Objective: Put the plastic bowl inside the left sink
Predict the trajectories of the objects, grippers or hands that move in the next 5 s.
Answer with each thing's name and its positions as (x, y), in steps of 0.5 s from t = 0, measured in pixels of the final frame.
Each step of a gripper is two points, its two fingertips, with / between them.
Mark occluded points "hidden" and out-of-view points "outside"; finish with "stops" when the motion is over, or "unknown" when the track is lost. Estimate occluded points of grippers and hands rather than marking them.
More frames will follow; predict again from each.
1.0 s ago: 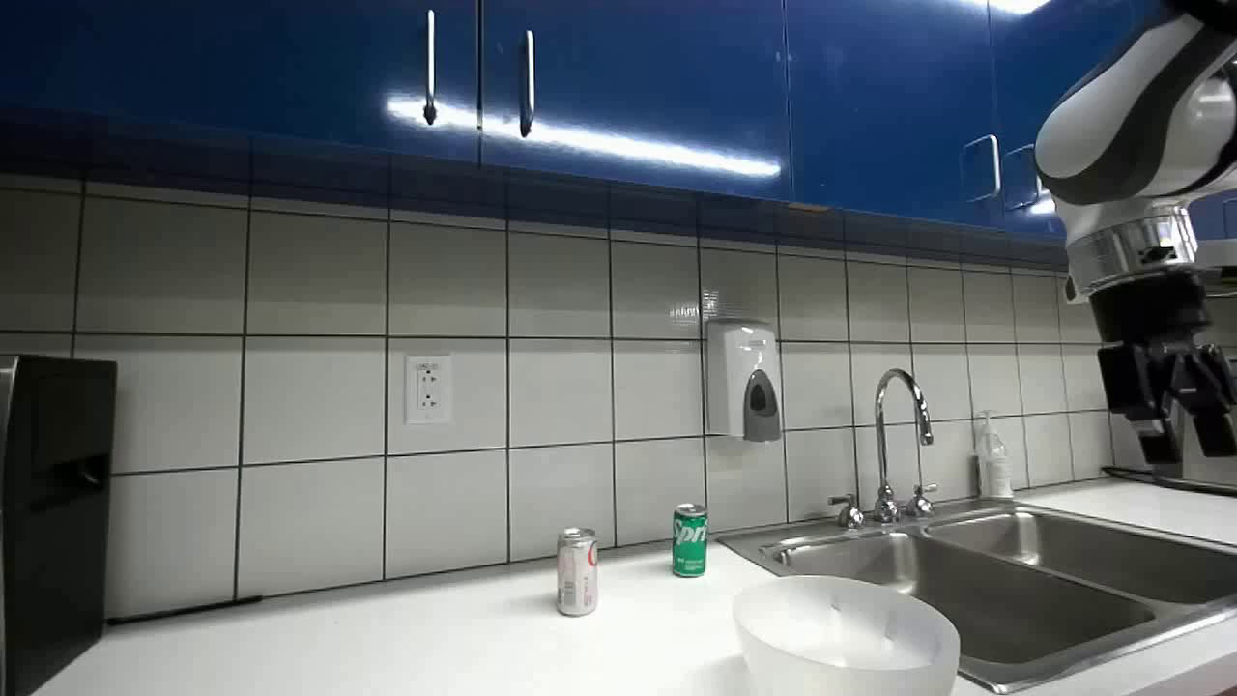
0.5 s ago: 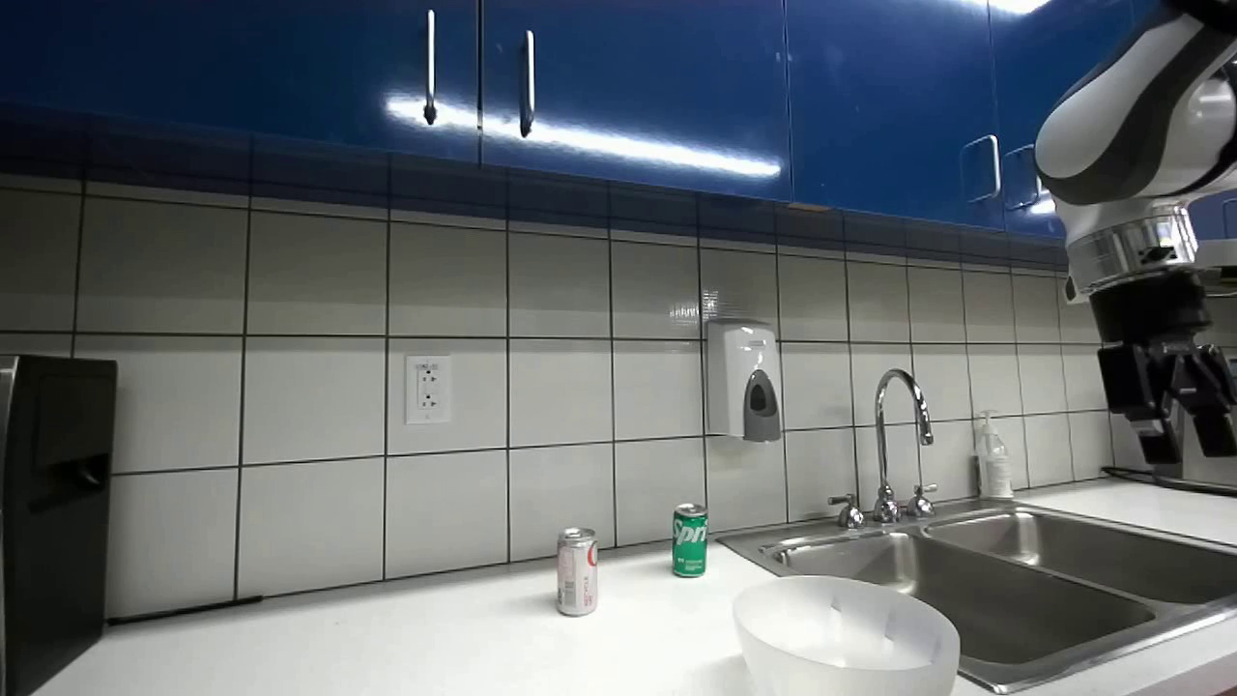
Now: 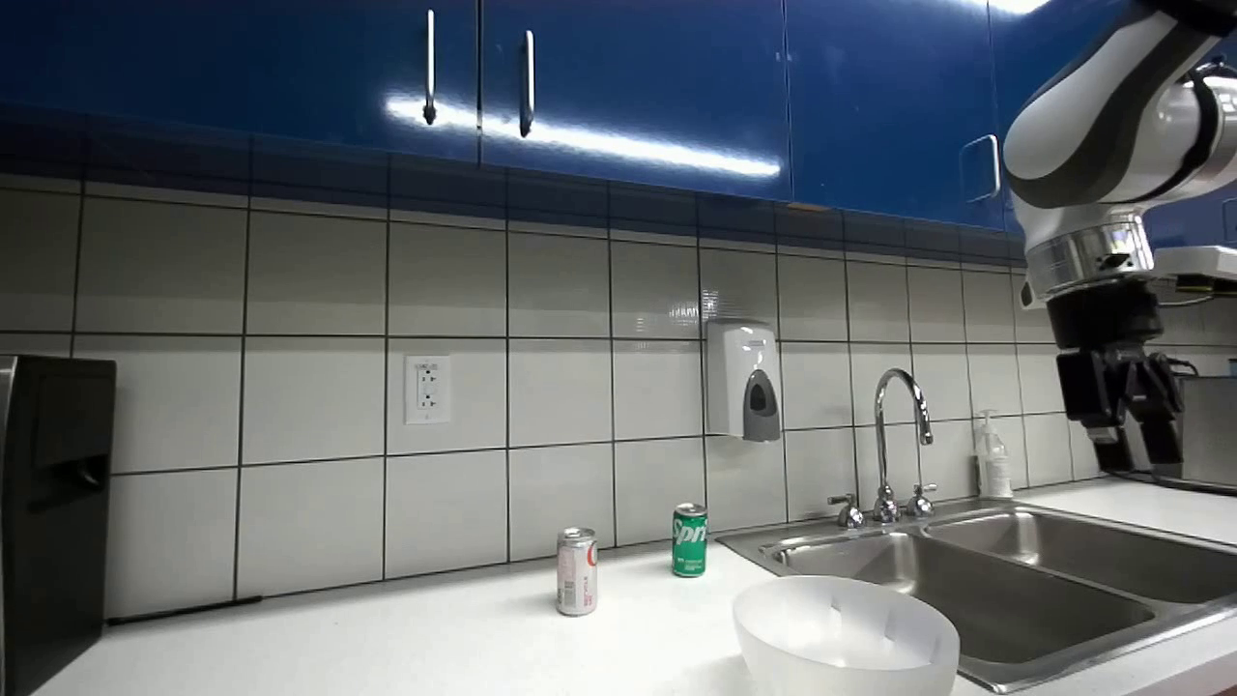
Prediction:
translucent white plastic bowl: (847, 648) (847, 648) (847, 648) (847, 648) (847, 648) (847, 648) (847, 648) (847, 648) (847, 648) (827, 631) (850, 601)
gripper: (1161, 463)/(1123, 472) (1052, 487)/(1027, 499) (985, 519)/(964, 539) (938, 551)/(909, 577) (893, 593)/(854, 633) (858, 644)/outside (806, 637)/(753, 683) (787, 662)/outside (765, 667)/(743, 683) (758, 649)/(755, 651) (780, 611)/(777, 613)

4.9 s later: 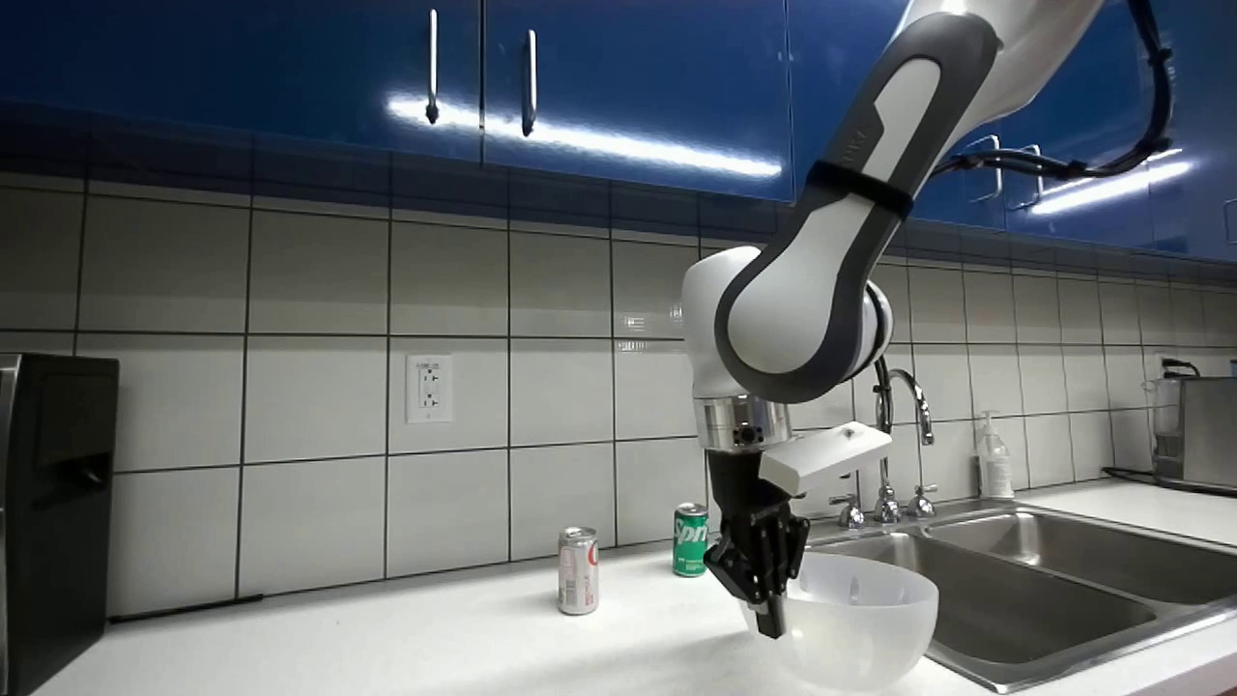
translucent white plastic bowl: (837, 621) (887, 551) (935, 518) (949, 530) (963, 541) (978, 559) (979, 593) (976, 615) stops
gripper: (771, 629)/(768, 631) (818, 551)/(816, 552) (869, 515)/(866, 516) (871, 534)/(868, 535) (902, 540)/(899, 541) (917, 557)/(914, 558) (917, 589)/(914, 589) (914, 610)/(911, 611) (918, 605)/(898, 611) (927, 578)/(881, 589) (940, 542)/(891, 553)

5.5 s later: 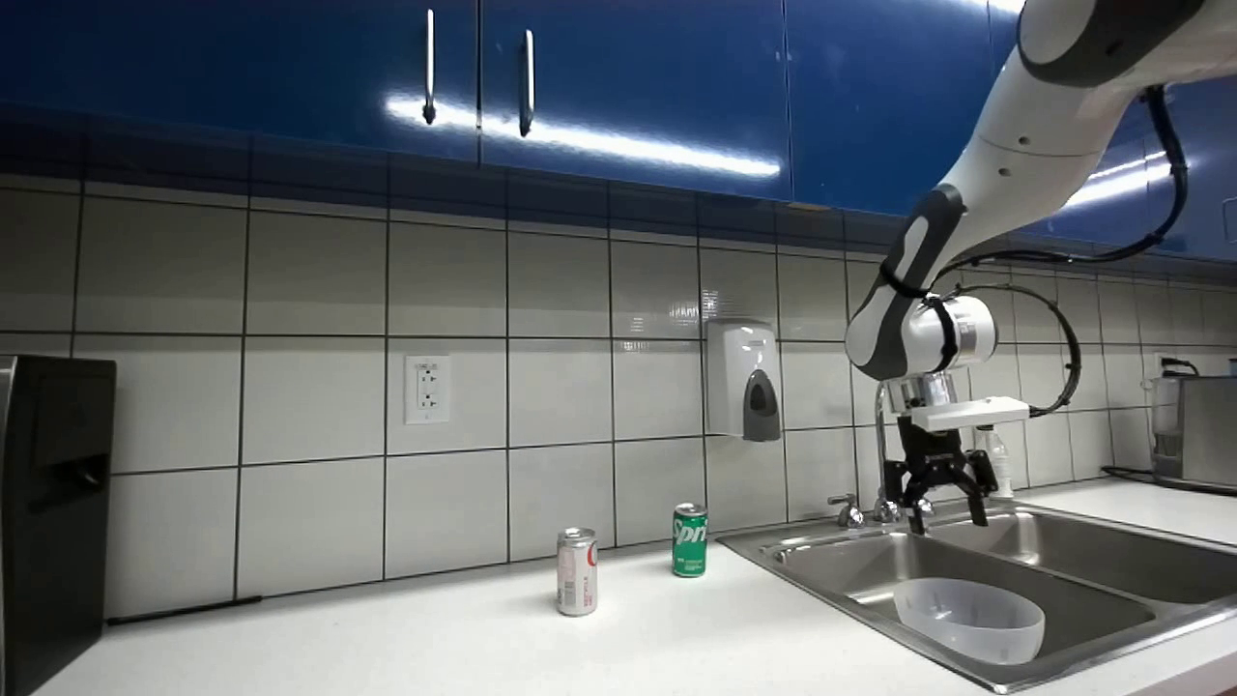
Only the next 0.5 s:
gripper: (977, 525)/(922, 535) (1009, 524)/(949, 533)

